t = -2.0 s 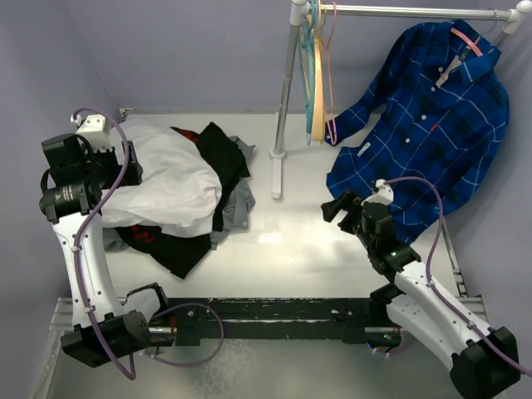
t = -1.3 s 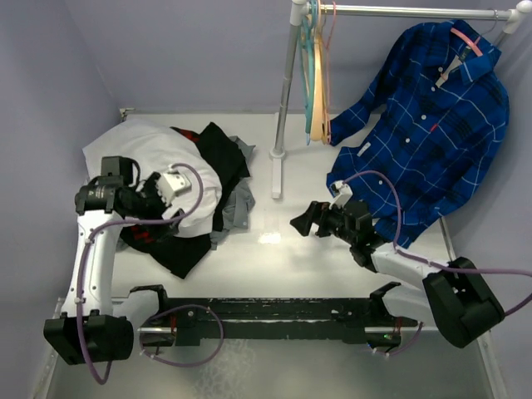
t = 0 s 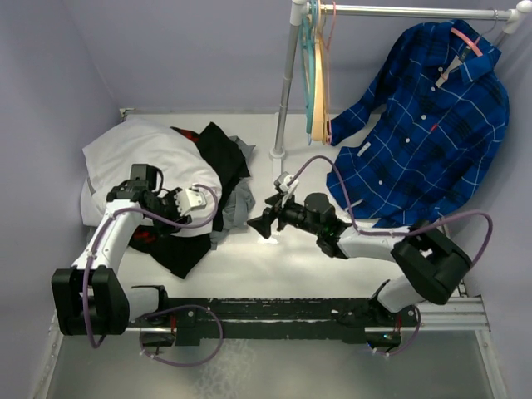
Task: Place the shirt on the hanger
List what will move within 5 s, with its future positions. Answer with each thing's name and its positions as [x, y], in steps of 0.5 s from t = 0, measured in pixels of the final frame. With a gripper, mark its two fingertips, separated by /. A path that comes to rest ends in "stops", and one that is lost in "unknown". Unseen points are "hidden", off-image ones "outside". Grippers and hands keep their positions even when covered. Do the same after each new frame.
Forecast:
white shirt: [153, 175] [151, 174] [150, 174] [150, 174] [150, 174] [156, 171] [160, 171] [162, 168] [160, 155] [173, 127] [185, 115]
robot's left gripper: [174, 214]/[179, 231] [179, 204]/[179, 204] [180, 199]/[180, 199] [178, 197]/[178, 197] [177, 195]/[178, 197] [147, 176]/[154, 209] [141, 180]/[146, 210] [149, 197]/[149, 197] [124, 131]/[124, 131] [94, 57]/[94, 57] [56, 5]/[56, 5]
robot's right gripper: [247, 222]/[263, 202] [231, 225]/[243, 196] [204, 215]/[213, 192] [201, 221]/[209, 196] [195, 200]/[195, 199] [228, 157]/[229, 157] [229, 161]/[229, 161] [232, 166]/[232, 165] [226, 122]/[226, 121] [236, 60]/[236, 60] [246, 30]/[246, 29]

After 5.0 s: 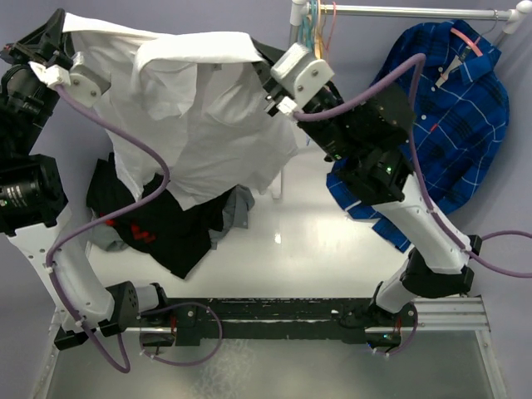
white shirt: [185, 110] [196, 191] [204, 237] [211, 235] stops
robot's left gripper: [58, 7]/[58, 7] [137, 92]/[137, 92] [210, 177]/[210, 177] [235, 169]/[235, 169] [216, 140]/[227, 163] [192, 138]/[204, 161] [206, 134]/[221, 160] [217, 162]/[232, 189] [212, 168]/[228, 195] stops
robot's right gripper: [244, 31]/[245, 30] [250, 153]/[250, 152] [264, 224]/[264, 224] [284, 223]/[284, 223] [284, 225]/[284, 225] [287, 223]/[287, 223] [287, 227]/[287, 227] [285, 212]/[305, 208] [336, 138]/[370, 134] [334, 63]/[360, 65] [326, 65]/[349, 66]

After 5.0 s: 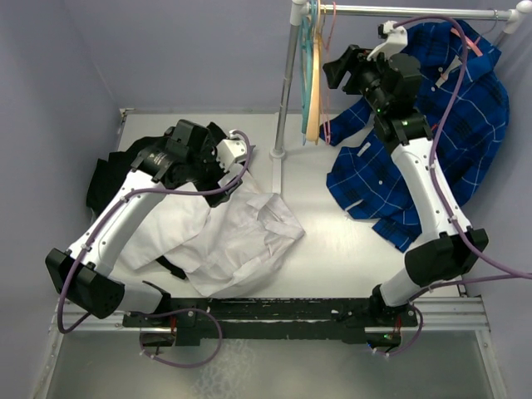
pink wire hanger: [327, 79] [327, 78] [333, 74] [350, 69] [369, 114] [358, 221] [341, 251] [326, 243] [301, 233] [291, 227] [277, 217]
robot's left gripper: [212, 172]/[228, 198] [212, 172]/[228, 198] [213, 172]/[229, 198] [227, 175]/[241, 200] [253, 181]/[264, 207] [263, 197]/[267, 213] [261, 203]/[261, 203] [264, 186]/[264, 186] [262, 189]/[262, 189] [258, 185]/[258, 185] [258, 186]/[258, 186]
robot's right gripper: [326, 65]/[349, 66] [323, 61]/[342, 63] [323, 59]/[324, 59] [338, 50]/[338, 50] [366, 103]/[367, 103] [354, 212]/[354, 212] [332, 241]/[332, 241] [319, 237]/[319, 237] [293, 229]/[293, 229] [288, 218]/[289, 218] [271, 205]/[271, 205]

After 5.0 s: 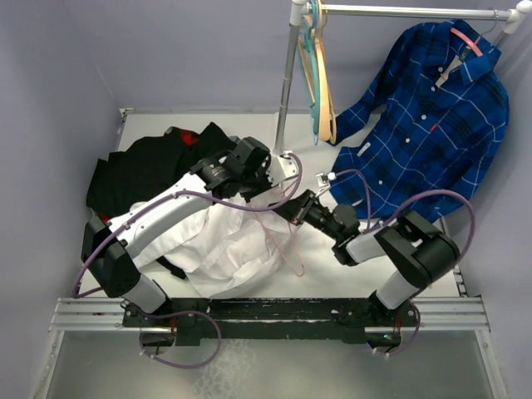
pink wire hanger: [276, 216] [272, 213] [270, 211] [268, 209] [266, 208] stops
robot's left gripper: [257, 187]/[257, 187] [259, 188]/[259, 188] [258, 194]/[258, 194] [258, 196]/[259, 196] [236, 159]/[243, 186] [249, 171]/[241, 193] [261, 171]/[252, 192] [260, 192]/[259, 194] [259, 194]/[259, 194] [253, 188]/[253, 188] [250, 185]/[250, 186]
robot's right gripper: [269, 204]/[269, 204] [258, 204]/[258, 204] [257, 202]/[257, 202] [257, 199]/[257, 199] [257, 196]/[257, 196] [258, 197]/[258, 197] [258, 198]/[258, 198] [257, 200]/[257, 200] [257, 196]/[267, 189] [300, 204]/[317, 193] [295, 212]/[312, 212]

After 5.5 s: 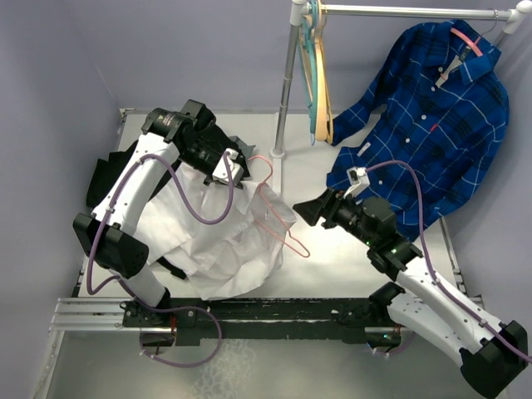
white shirt: [211, 229] [210, 227] [209, 226] [208, 224] [208, 224] [208, 223] [209, 222] [211, 219] [211, 218] [214, 215] [219, 211]
pink wire hanger: [262, 208] [262, 205] [262, 201] [263, 198] [263, 196] [263, 194] [262, 192] [255, 193] [255, 182] [252, 179] [253, 171]
robot's left gripper: [249, 188]/[248, 188] [248, 188]/[248, 188] [249, 186]/[248, 186] [249, 178]/[249, 178] [249, 174]/[249, 175] [251, 172]/[251, 172] [252, 169]/[252, 169] [240, 169]/[240, 170] [237, 156]/[237, 156] [235, 150]/[235, 150] [233, 127]/[233, 127]
robot's right gripper: [295, 205]/[309, 204] [283, 214]/[295, 212] [284, 215]/[293, 214] [277, 217]/[282, 216] [271, 235]/[275, 234] [268, 250]/[274, 247] [268, 255]/[269, 255] [293, 238]/[293, 238] [292, 237]/[292, 237] [290, 235]/[291, 235] [278, 223]/[278, 223]

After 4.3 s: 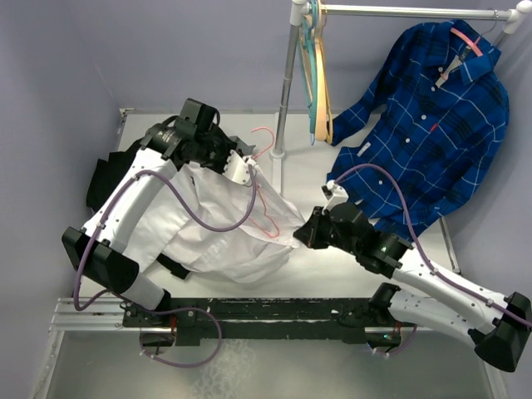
white shirt: [214, 219] [215, 210] [224, 213] [231, 217] [232, 224] [232, 230] [227, 222] stops
pink wire hanger: [252, 185] [253, 172] [254, 168] [255, 174] [256, 194] [257, 210] [256, 193] [259, 188] [259, 187] [259, 187] [258, 193]
robot's left gripper: [231, 156]/[231, 156] [231, 136]/[231, 136] [236, 137]/[236, 138] [239, 164]/[239, 164] [241, 179]/[241, 180] [240, 187]/[240, 187] [239, 162]/[239, 162] [240, 157]/[240, 157] [240, 157]/[240, 157] [240, 157]/[240, 157] [240, 167]/[240, 167]
robot's right gripper: [296, 233]/[296, 233] [284, 212]/[284, 212] [260, 213]/[261, 213] [257, 208]/[275, 200] [315, 216]/[338, 190] [323, 244]/[333, 211] [302, 248]/[310, 212] [271, 241]/[297, 221] [298, 238]/[331, 231] [298, 235]/[331, 229] [326, 217]/[326, 217]

